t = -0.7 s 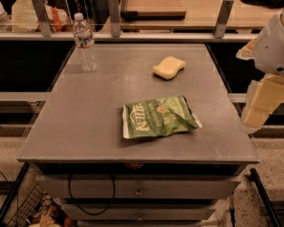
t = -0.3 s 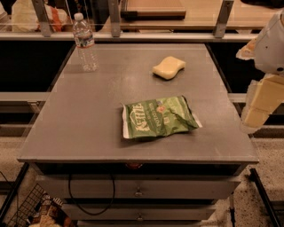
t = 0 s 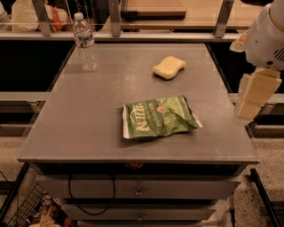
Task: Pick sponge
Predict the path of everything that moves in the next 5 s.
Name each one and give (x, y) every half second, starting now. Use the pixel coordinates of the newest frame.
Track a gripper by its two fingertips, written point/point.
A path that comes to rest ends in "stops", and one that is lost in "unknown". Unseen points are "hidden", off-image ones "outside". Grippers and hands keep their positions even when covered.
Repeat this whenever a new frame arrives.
robot gripper: (241, 123)/(231, 48) (241, 122)/(231, 45) (229, 112)/(213, 32) (207, 94)/(179, 20) (192, 86)/(161, 16) (181, 82)/(150, 16) (171, 78)/(139, 16) (169, 79)/(136, 22) (166, 81)/(133, 27) (168, 81)/(133, 33) (178, 78)/(141, 39)

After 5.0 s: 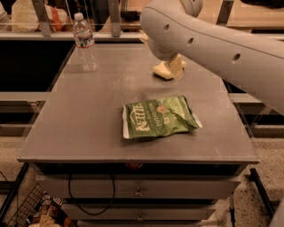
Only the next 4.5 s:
yellow sponge: (169, 68) (169, 68) (169, 68) (169, 68) (169, 68) (169, 68) (168, 66) (168, 63) (168, 59) (172, 44)
robot gripper: (178, 78)/(141, 39) (190, 74)/(155, 37) (195, 75)/(160, 40) (195, 79)/(161, 44) (192, 80)/(156, 46) (182, 76)/(160, 57) (179, 73)/(161, 58) (179, 69)/(162, 55) (179, 65)/(162, 51) (183, 50)/(167, 37)

